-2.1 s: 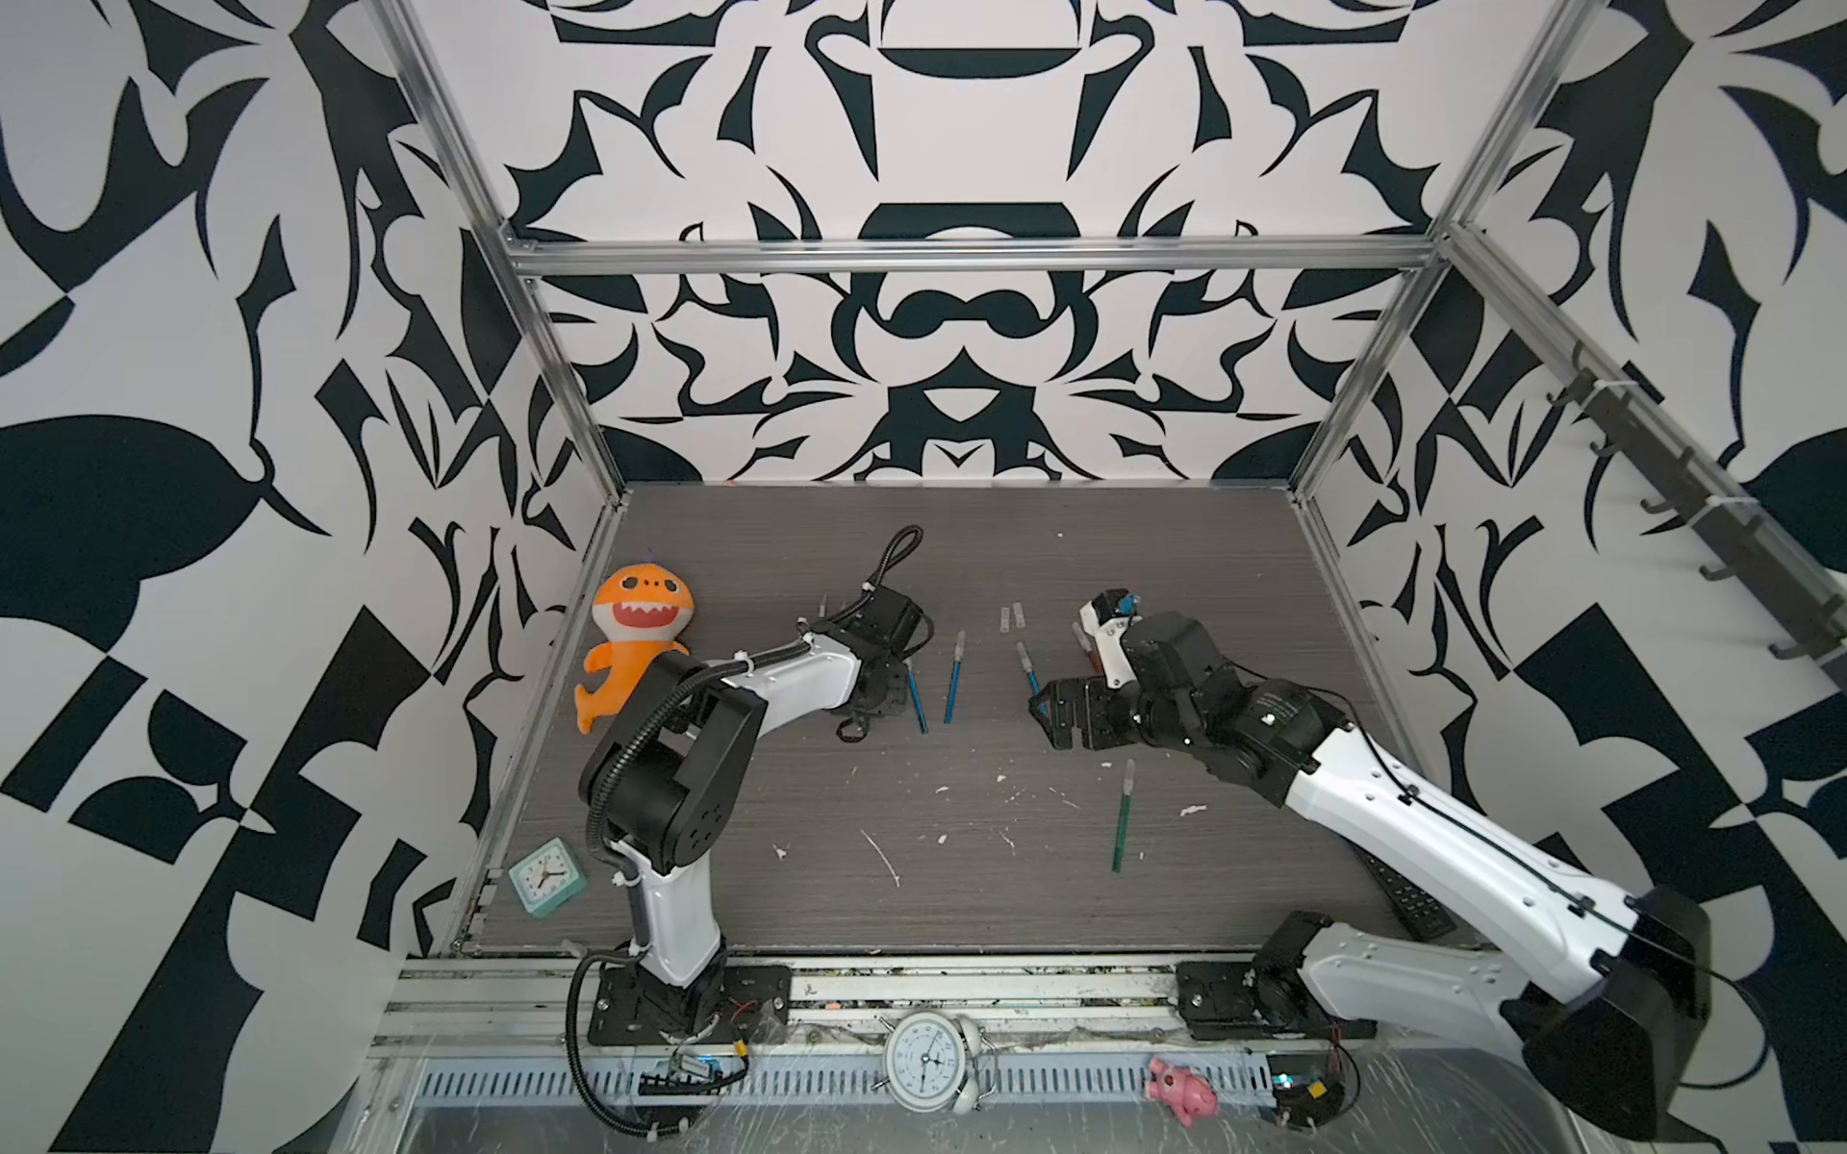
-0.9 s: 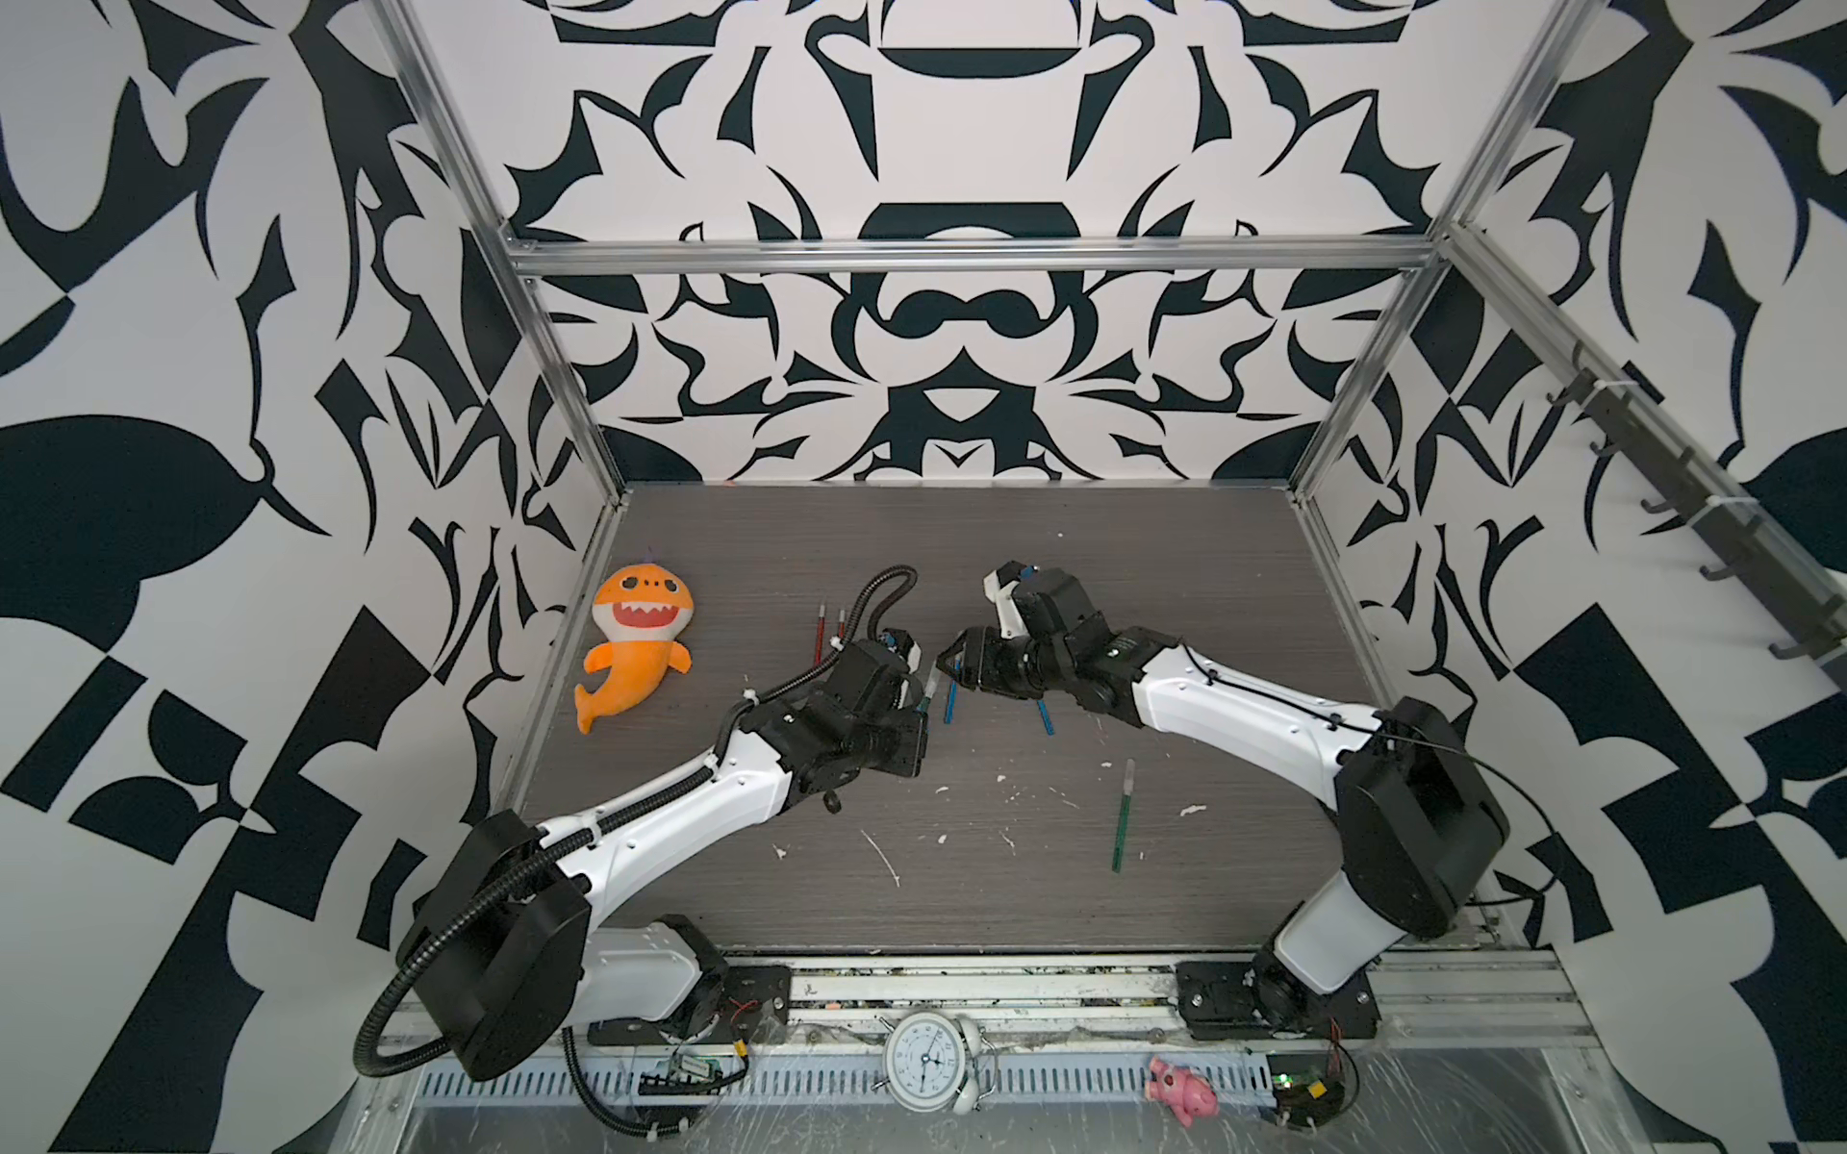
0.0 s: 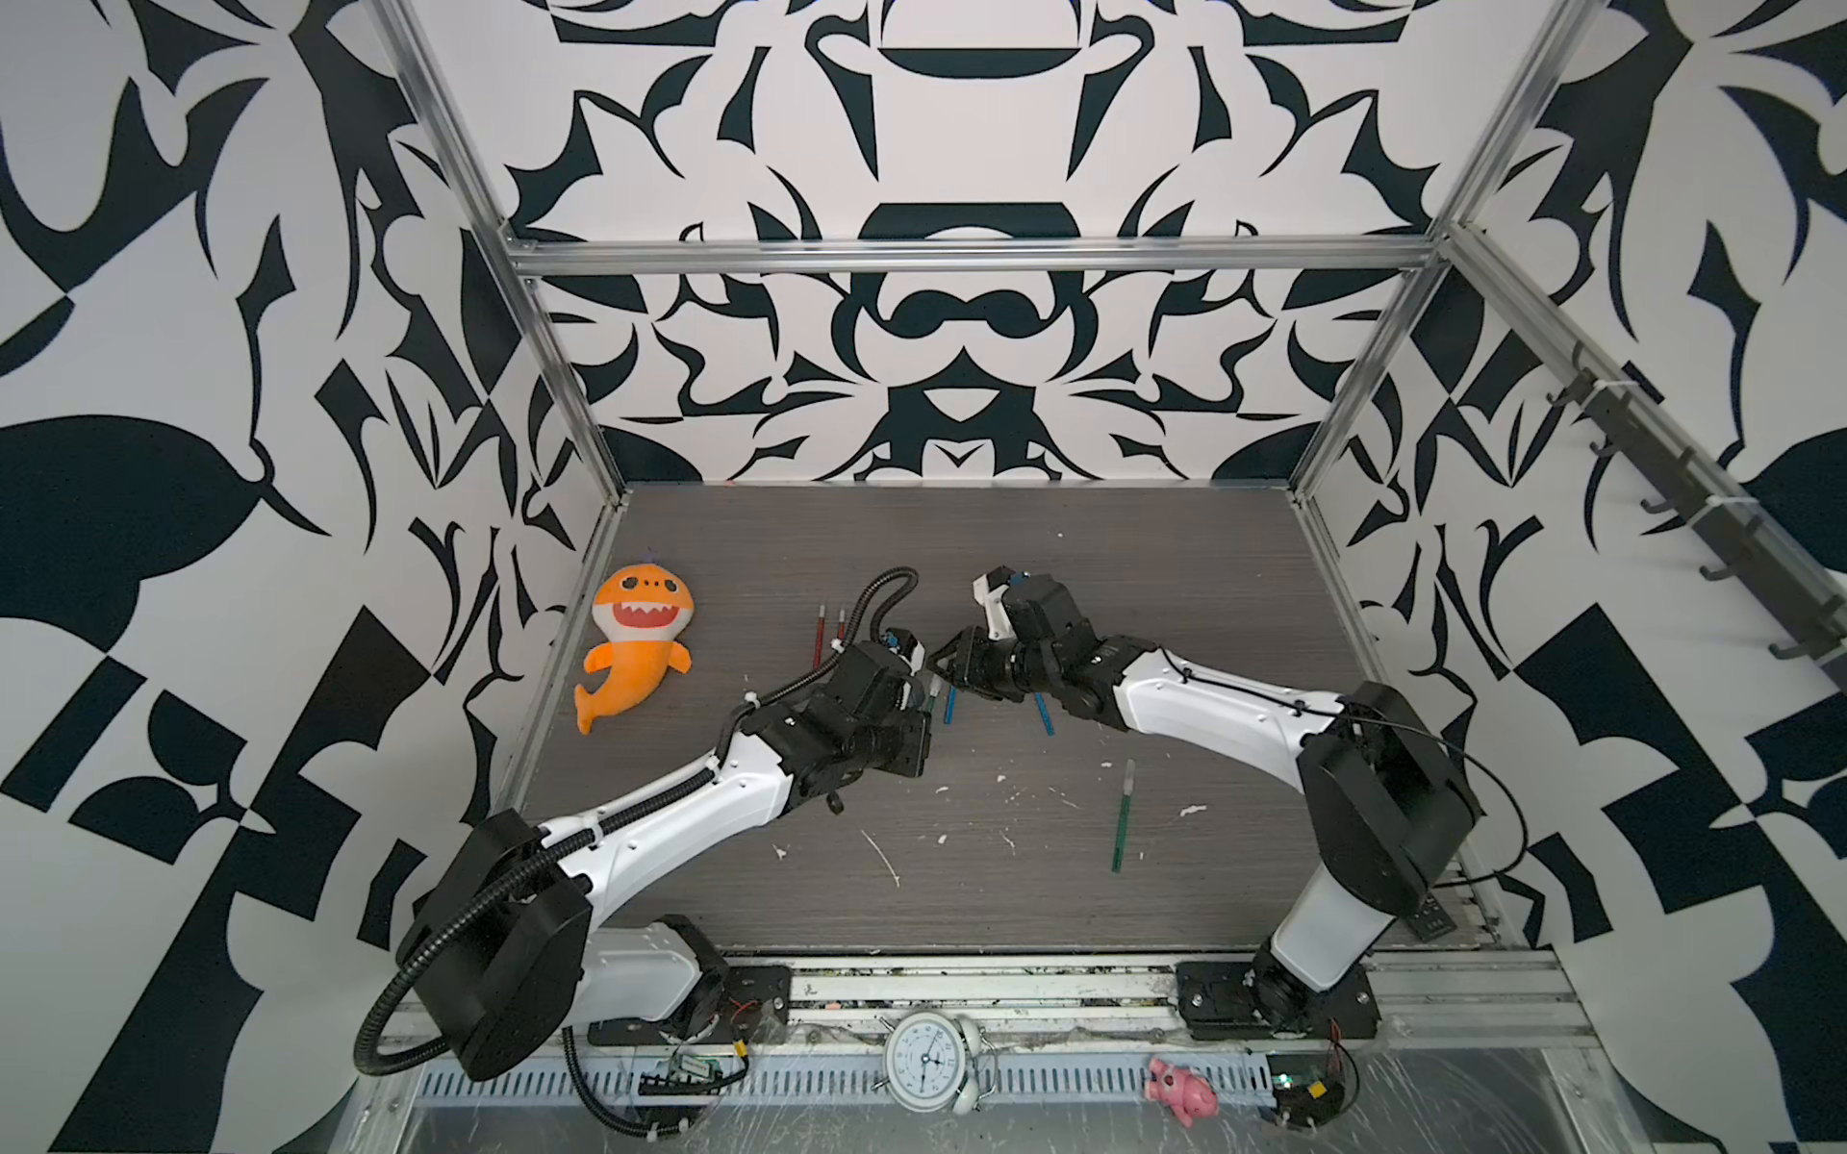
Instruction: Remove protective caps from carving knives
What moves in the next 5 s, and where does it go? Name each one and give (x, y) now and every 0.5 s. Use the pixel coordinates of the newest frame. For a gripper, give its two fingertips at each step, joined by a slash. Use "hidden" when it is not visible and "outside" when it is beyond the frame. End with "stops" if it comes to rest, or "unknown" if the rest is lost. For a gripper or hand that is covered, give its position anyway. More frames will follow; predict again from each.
clear protective cap: (935, 678) (935, 678) (934, 678) (932, 678) (936, 674) (948, 655) (977, 643) (998, 646) hidden hidden hidden
left gripper: (921, 736)/(926, 736) (921, 736)/(926, 736) (919, 736)/(925, 736) (918, 736)/(924, 736) (922, 734)/(927, 734) (923, 741)/(929, 741) (921, 740)/(927, 740) (907, 715)/(914, 715) (885, 670)/(893, 670) (876, 651)/(884, 651) (867, 646)/(877, 646)
right gripper: (929, 664)/(941, 681) (929, 666)/(938, 678) (928, 666)/(937, 678) (927, 666)/(935, 678) (930, 659)/(939, 670) (942, 640)/(950, 652) (971, 629)/(980, 640) (1008, 644)/(1016, 655) (1040, 669)/(1046, 681) (1050, 681)/(1056, 693) (1050, 684)/(1056, 695)

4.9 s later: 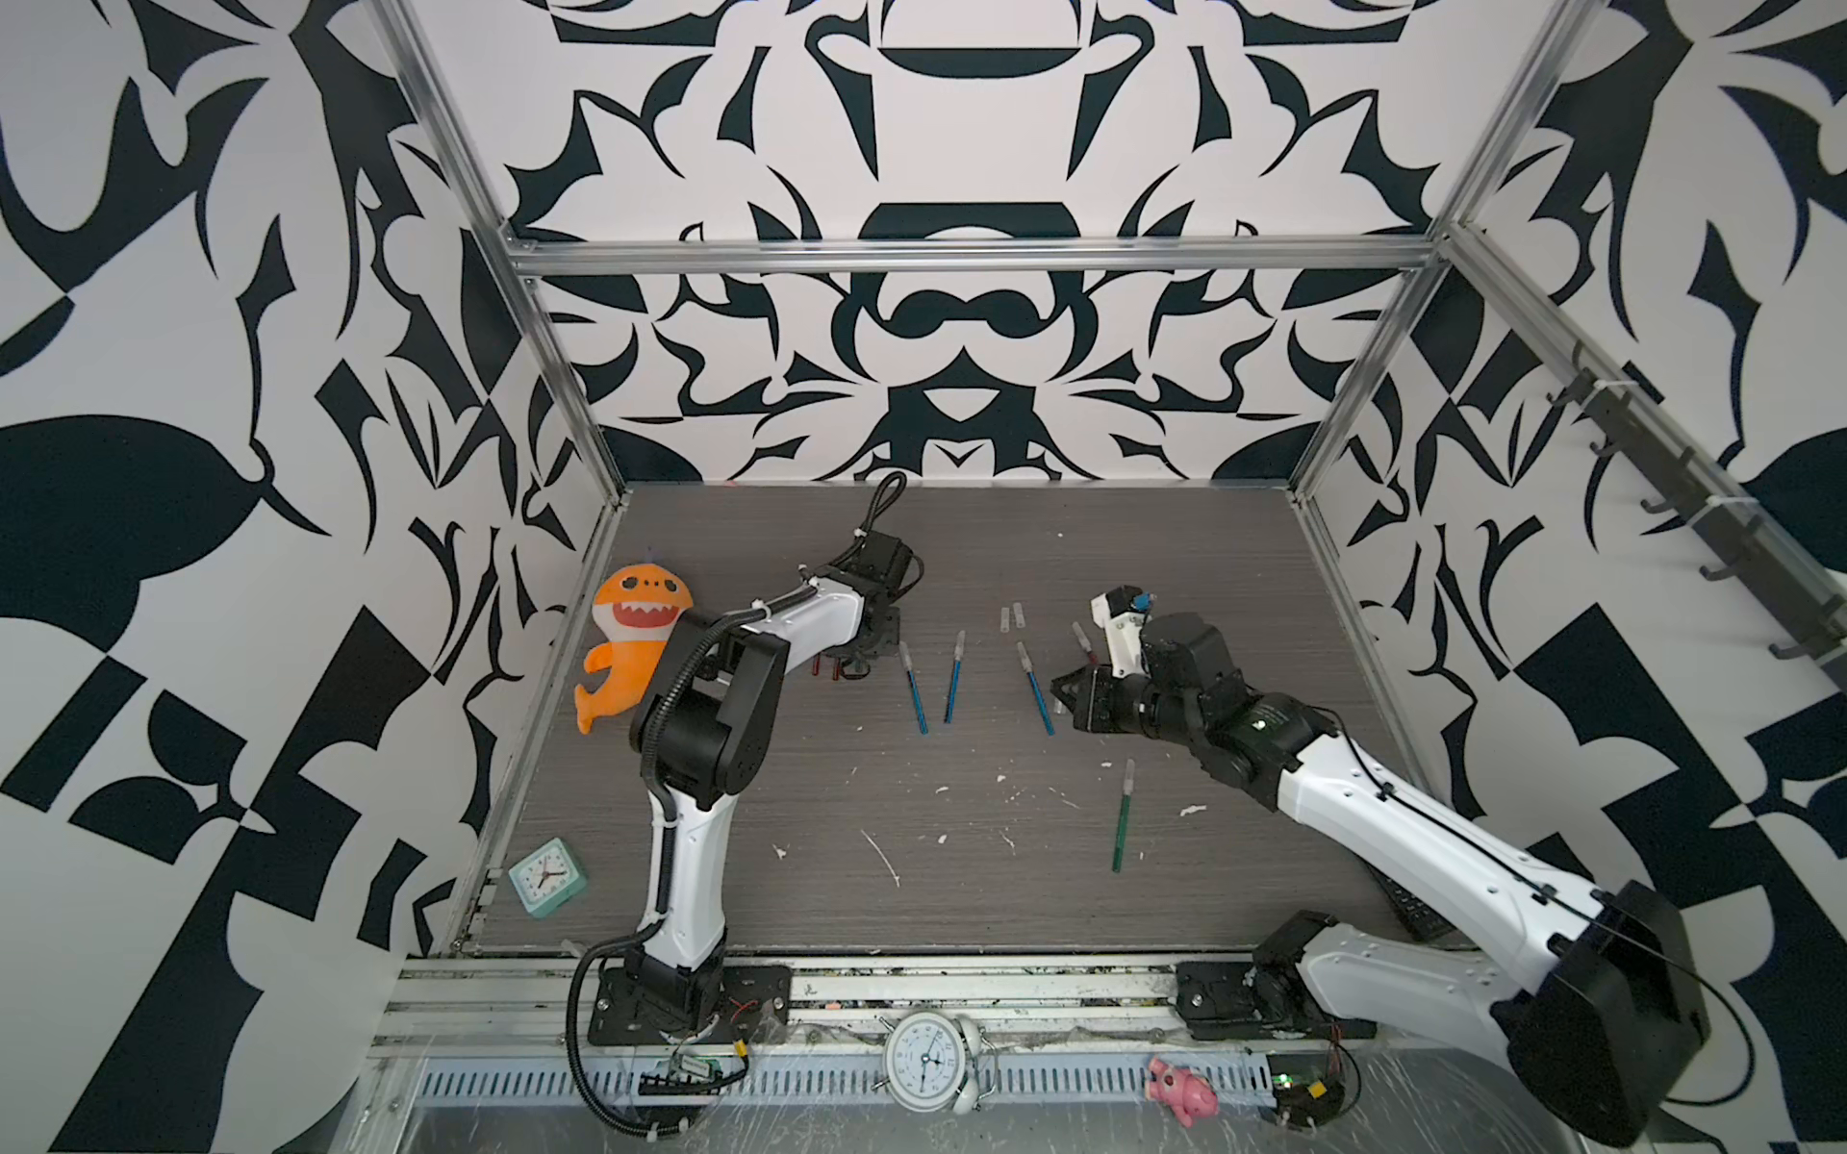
left gripper: (869, 646)/(877, 646) (863, 646)/(874, 646) (872, 615)/(897, 612) (877, 607)/(903, 604) (883, 627)/(909, 624) (889, 644)/(915, 641) stops
right gripper: (1050, 684)/(1056, 695) (1050, 684)/(1056, 695) (1050, 687)/(1056, 698) (1061, 668)/(1067, 680) (1069, 631)/(1075, 642) (1041, 614)/(1050, 625) (1030, 605)/(1039, 614) (1027, 600)/(1036, 609) (1024, 603)/(1033, 612) (1019, 602)/(1036, 609) (1019, 550)/(1036, 568)

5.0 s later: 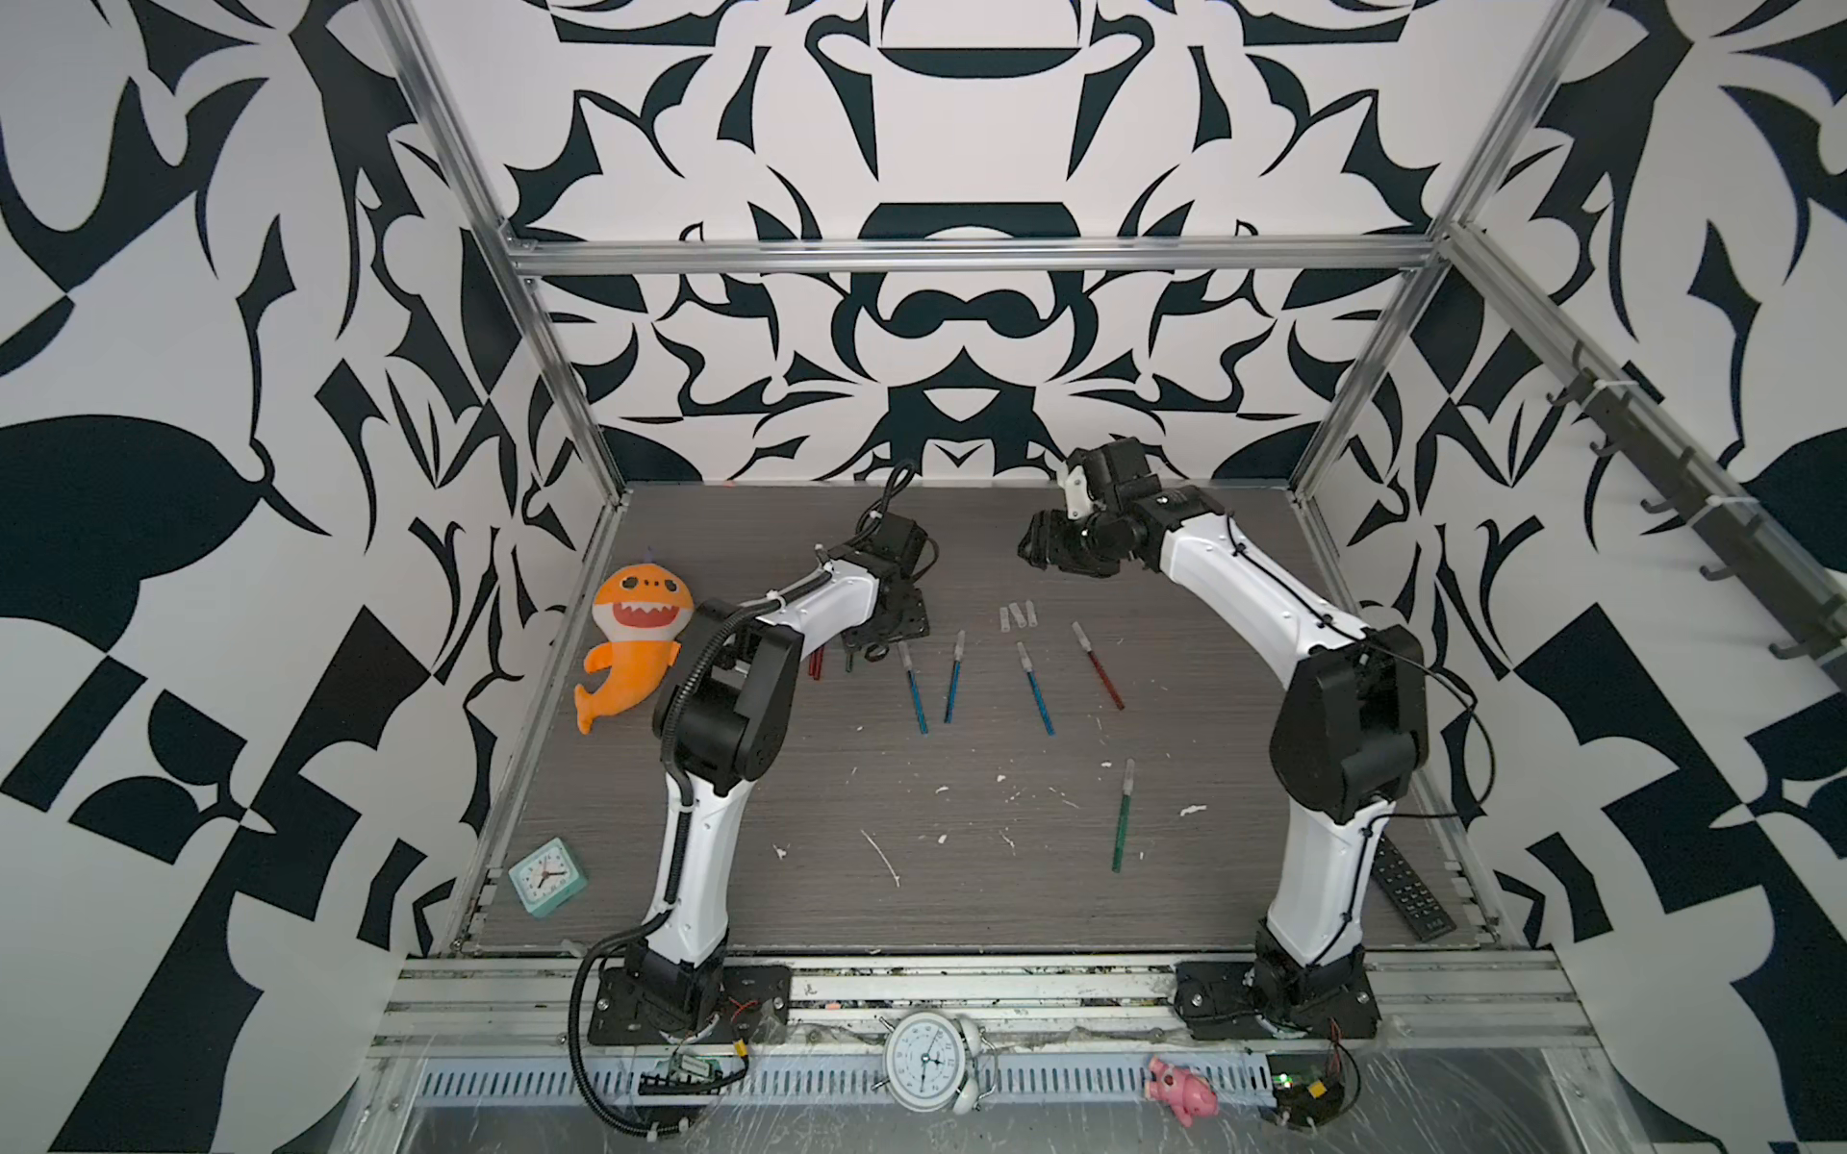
blue carving knife: (912, 690) (912, 690) (912, 690) (912, 690) (912, 690) (912, 690) (912, 690) (912, 690) (912, 690) (903, 710) (909, 727)
left gripper: (897, 638)/(923, 635) (887, 640)/(913, 635) (887, 651)/(915, 643) (899, 683)/(929, 673) (908, 717)/(940, 705) (907, 714)/(937, 706) (913, 709)/(931, 704) (915, 707)/(926, 704) (915, 707)/(923, 704) (903, 727)/(914, 724) (906, 747)/(918, 744)
right gripper: (1019, 548)/(1036, 565) (1017, 571)/(1036, 596) (1027, 602)/(1048, 635) (1048, 645)/(1067, 684) (1061, 681)/(1078, 723) (1058, 691)/(1076, 734) (1053, 696)/(1073, 739) (1052, 699)/(1070, 743) (1048, 704)/(1065, 750) (1025, 704)/(1044, 746) (998, 681)/(1019, 715)

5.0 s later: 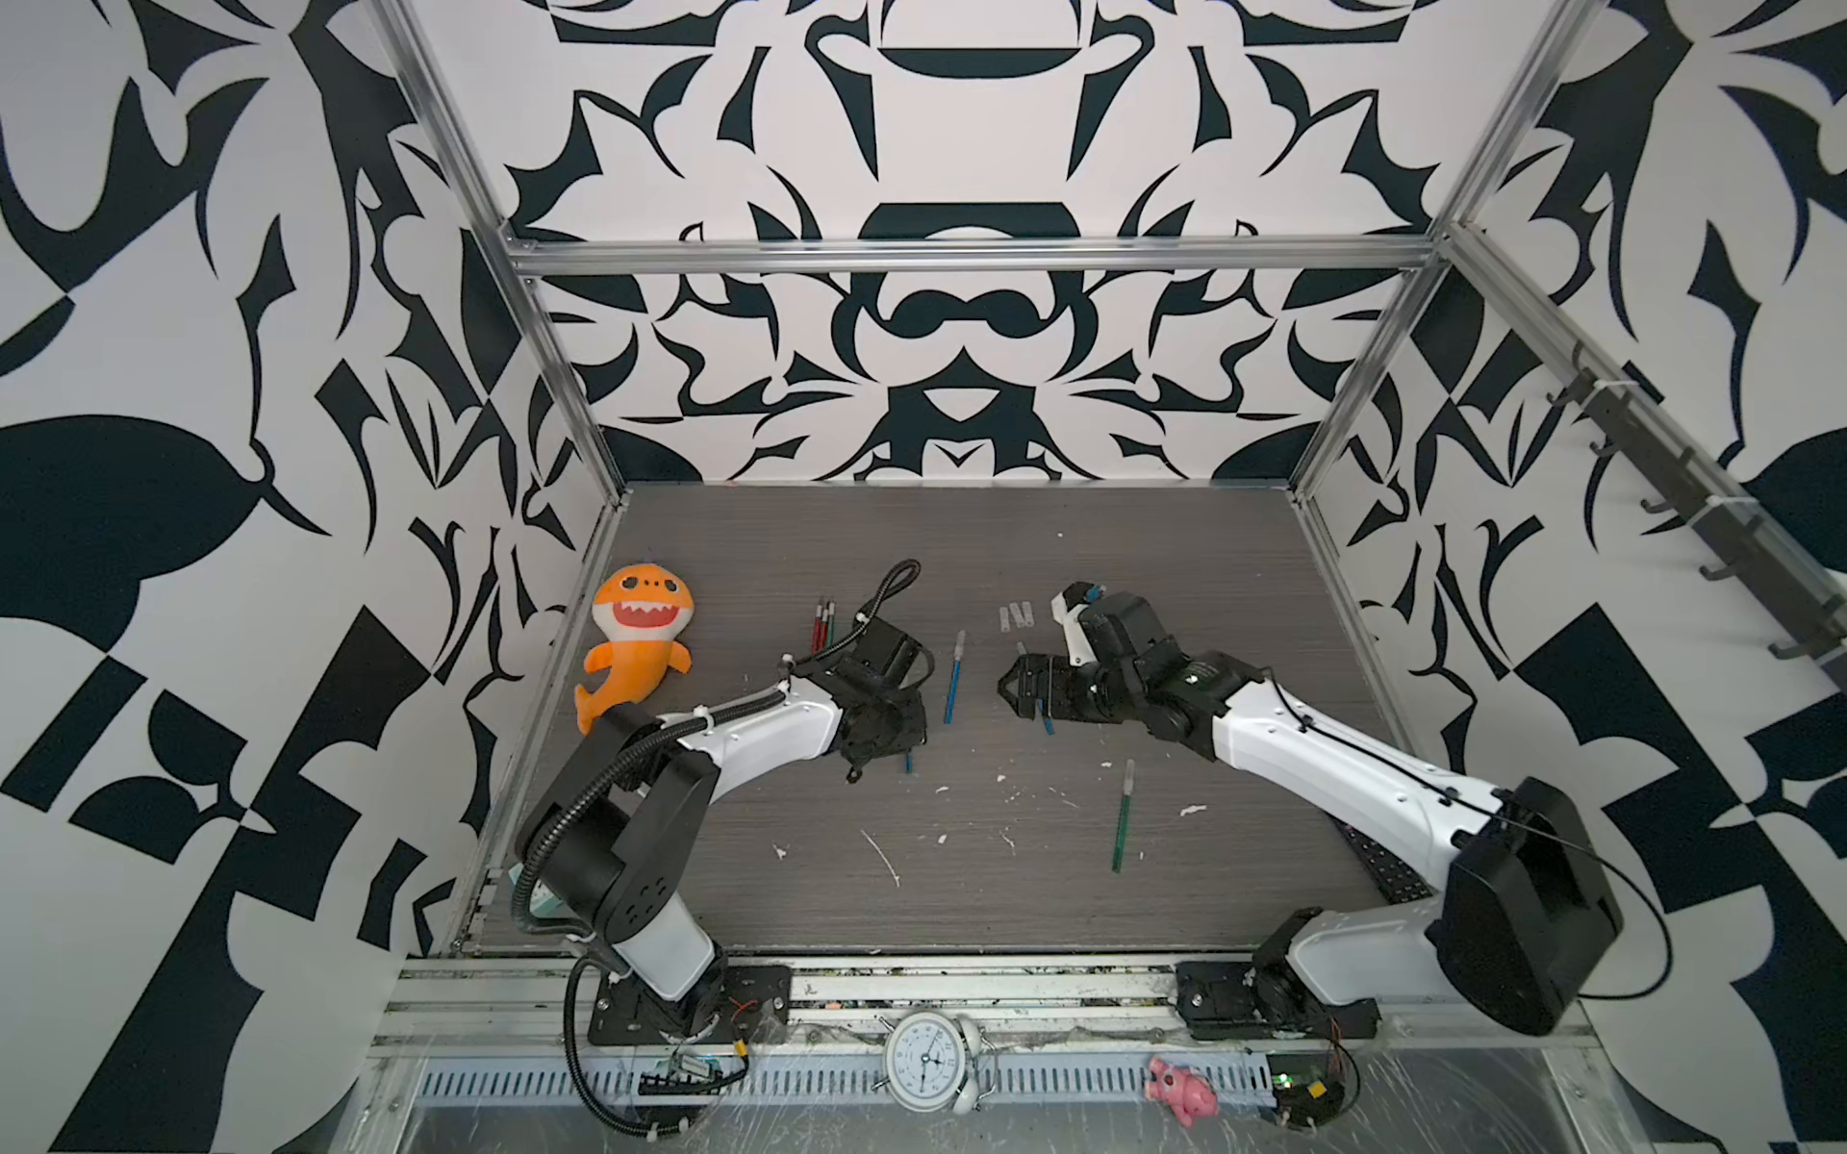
blue carving knife: (909, 727) (924, 734) (938, 740) (943, 741) (944, 741) (945, 736) stops
left gripper: (906, 747)/(918, 744) (921, 751)/(931, 750) (935, 755)/(944, 755) stops
right gripper: (998, 681)/(1019, 715) (976, 678)/(993, 710) (954, 676)/(966, 705) (950, 677)/(959, 702) (950, 683)/(956, 699) (950, 680)/(955, 694) stops

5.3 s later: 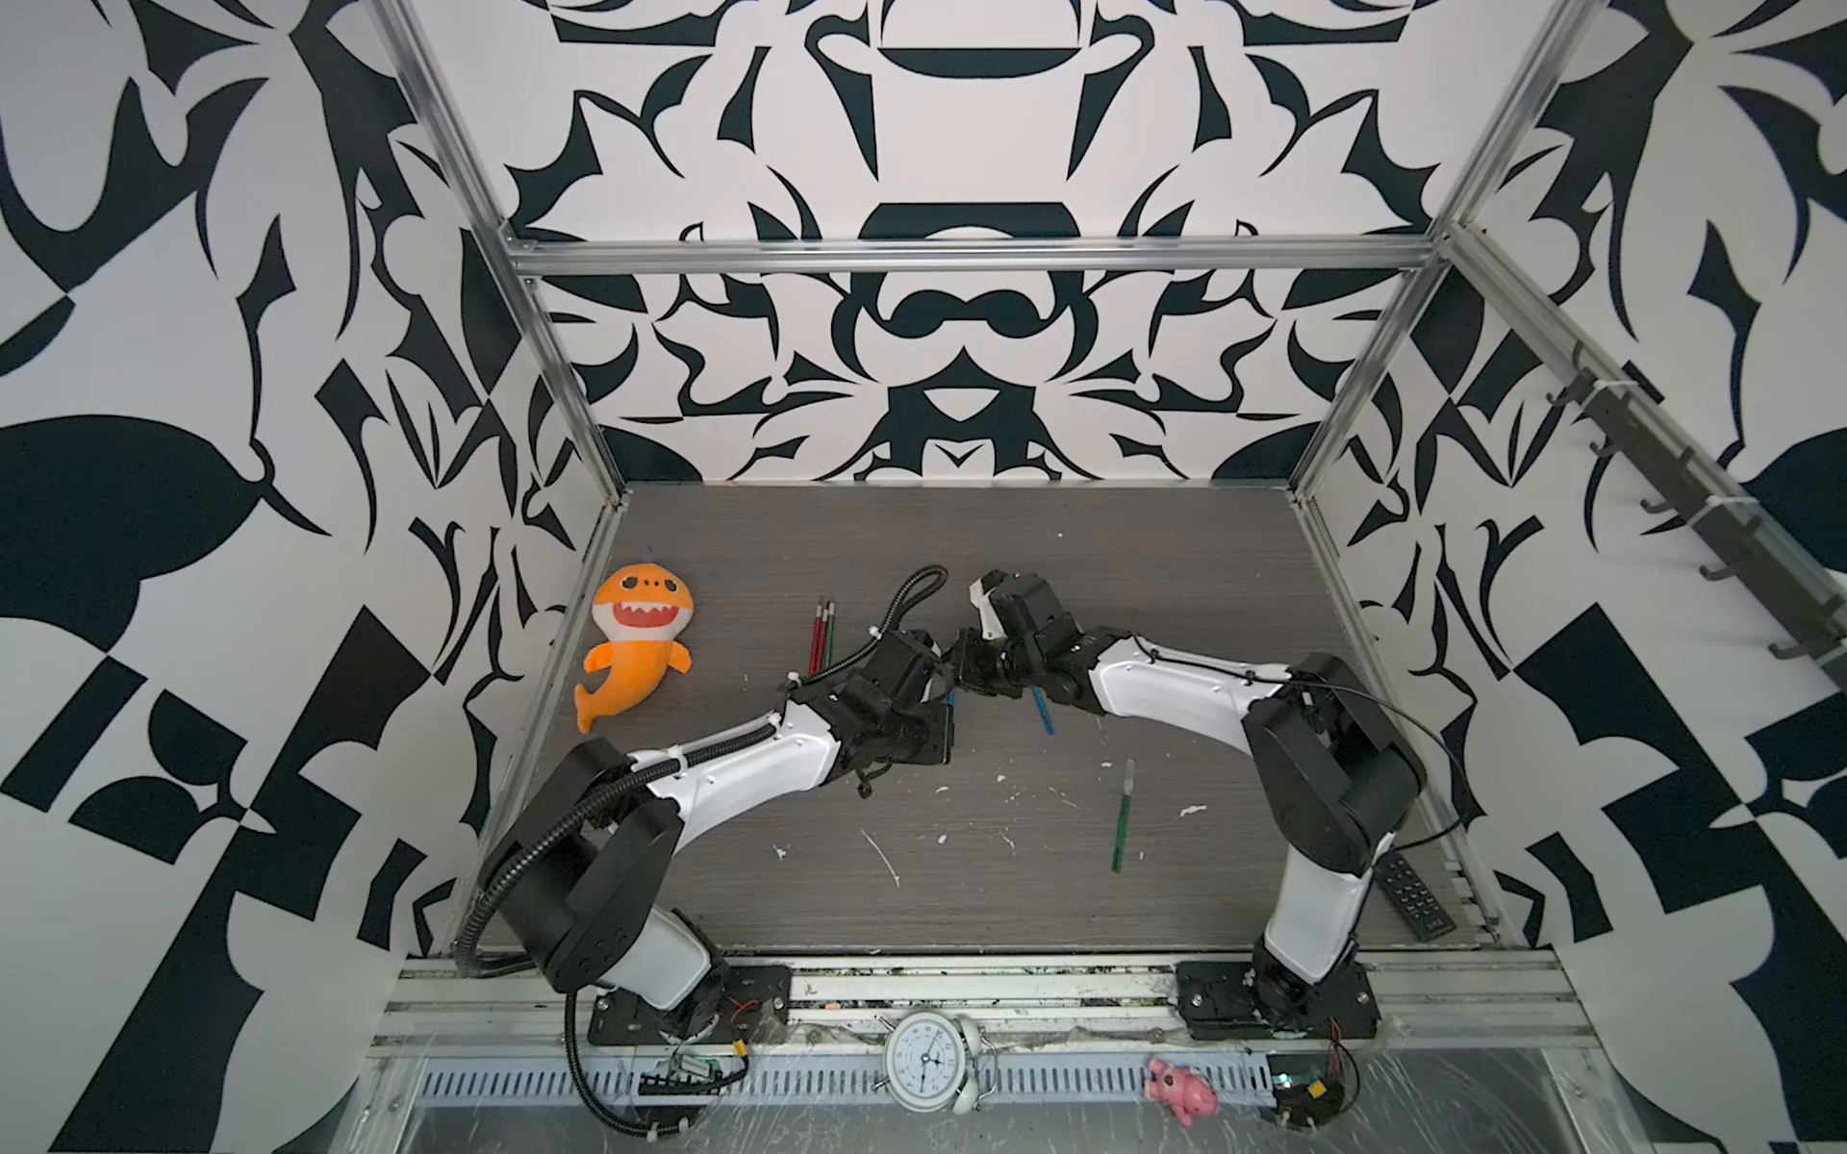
blue carving knife: (941, 724) (938, 726) (927, 726) (906, 713) hidden hidden hidden hidden (843, 638) stops
clear protective cap: (952, 681) (954, 651) (964, 614) (978, 603) hidden hidden hidden hidden hidden hidden hidden
left gripper: (938, 747)/(947, 747) (936, 749)/(945, 749) (928, 748)/(936, 748) (896, 706)/(904, 705) (867, 665)/(875, 663) (852, 654)/(860, 654) (846, 650)/(861, 650) (844, 627)/(865, 625) (843, 597)/(868, 592) (853, 598)/(849, 556) (841, 695)/(839, 647)
right gripper: (950, 669)/(955, 681) (950, 637)/(955, 648) (958, 597)/(964, 608) (995, 595)/(1002, 607) (1039, 633)/(1046, 644) (1054, 663)/(1060, 675) (1056, 669)/(1062, 681) (1055, 670)/(1061, 682) (1054, 672)/(1059, 683) (1046, 663)/(1052, 674) (1043, 628)/(1050, 638)

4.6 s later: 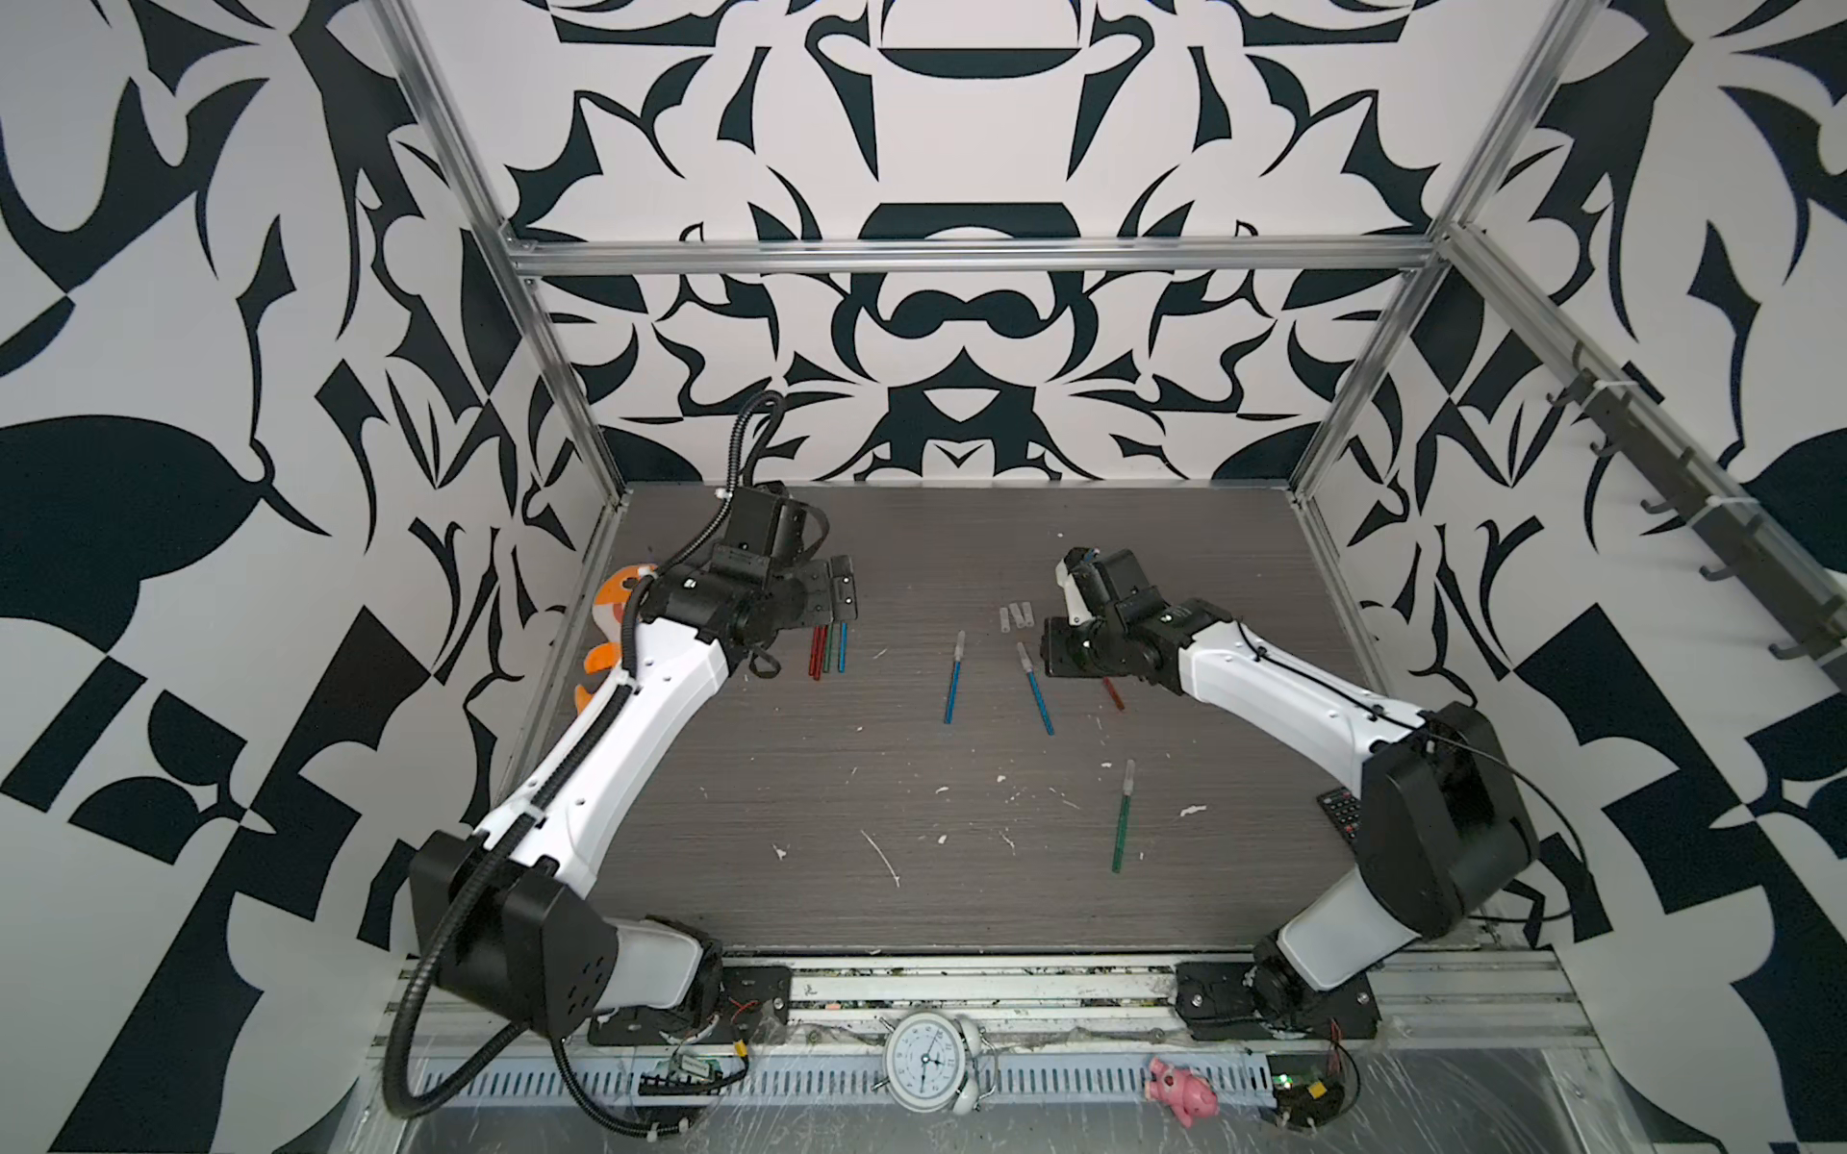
left gripper: (851, 615)/(846, 568) (837, 724)/(837, 675) (851, 736)/(857, 687) (851, 736)/(857, 687) (851, 736)/(857, 687) (851, 736)/(857, 687) (851, 736)/(857, 687) (853, 736)/(859, 687) (857, 733)/(863, 681) (889, 727)/(895, 672) (936, 723)/(942, 672)
right gripper: (1045, 658)/(1050, 669) (1042, 617)/(1050, 626) (1033, 615)/(1042, 623) (1033, 613)/(1042, 621) (1033, 612)/(1042, 618) (1033, 609)/(1042, 615) (1029, 606)/(1044, 612) (1027, 606)/(1047, 612) (1033, 568)/(1053, 577) (1053, 600)/(1071, 626) (1102, 640)/(1112, 673)

